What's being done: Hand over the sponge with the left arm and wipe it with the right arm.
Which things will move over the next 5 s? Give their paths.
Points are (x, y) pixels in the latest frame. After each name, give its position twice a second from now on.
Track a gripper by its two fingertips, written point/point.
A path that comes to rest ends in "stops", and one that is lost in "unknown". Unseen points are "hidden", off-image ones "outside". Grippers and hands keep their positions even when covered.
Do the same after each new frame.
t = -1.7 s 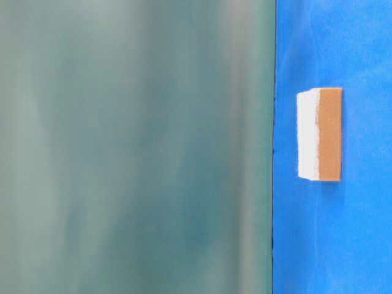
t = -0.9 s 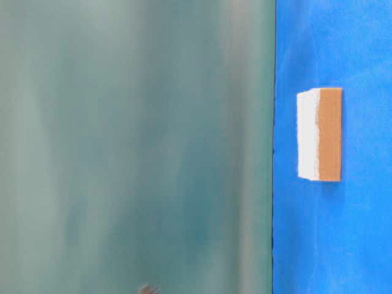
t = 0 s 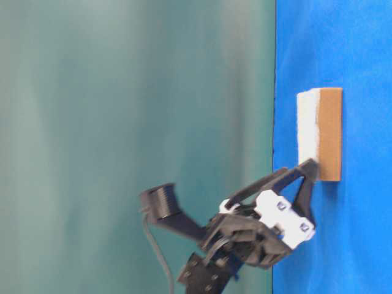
white and orange sponge: (319, 134) (318, 135) (314, 138) (286, 146) (254, 151) (254, 151) (255, 151) (263, 154) (273, 157) (274, 159) (278, 157)
left gripper: (314, 161)/(285, 168) (323, 158)/(302, 163) (327, 156)/(313, 159) (298, 168)/(285, 169) (269, 178)/(257, 176) (269, 178)/(257, 176) (269, 178)/(258, 176) (271, 179)/(259, 178) (272, 181)/(260, 180) (272, 181)/(261, 180) (269, 178)/(254, 178)
right gripper: outside outside outside outside outside (186, 59)/(179, 70) (222, 107)/(207, 116) (254, 127)/(231, 129) (285, 136)/(254, 132) (286, 142)/(267, 136) (287, 135)/(274, 131)

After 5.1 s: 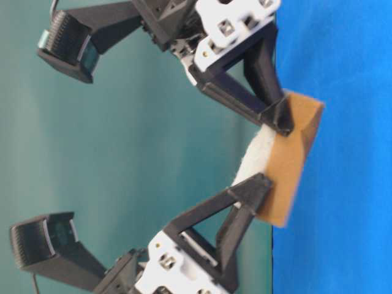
white and orange sponge: (279, 156) (317, 145) (384, 140) (350, 132) (331, 130) (357, 144) (385, 155) (348, 134) (341, 129) (369, 145) (371, 144)
left gripper: (268, 177)/(251, 178) (213, 235)/(203, 232) (197, 252)/(188, 247) stops
right gripper: (288, 133)/(276, 129) (322, 116)/(309, 114) (389, 113)/(382, 110) (354, 112)/(345, 109) (339, 111)/(328, 109) (352, 112)/(340, 110) outside (353, 106)/(345, 106) (354, 109)/(342, 107) outside outside

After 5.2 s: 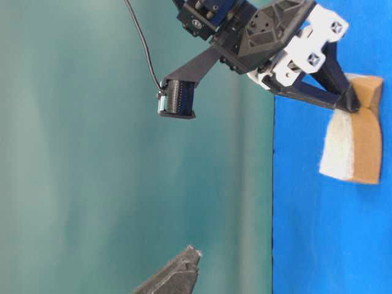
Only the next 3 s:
right gripper: (356, 111)/(343, 109) (358, 111)/(344, 110) (363, 111)/(338, 110) (316, 110)/(292, 109) outside outside outside

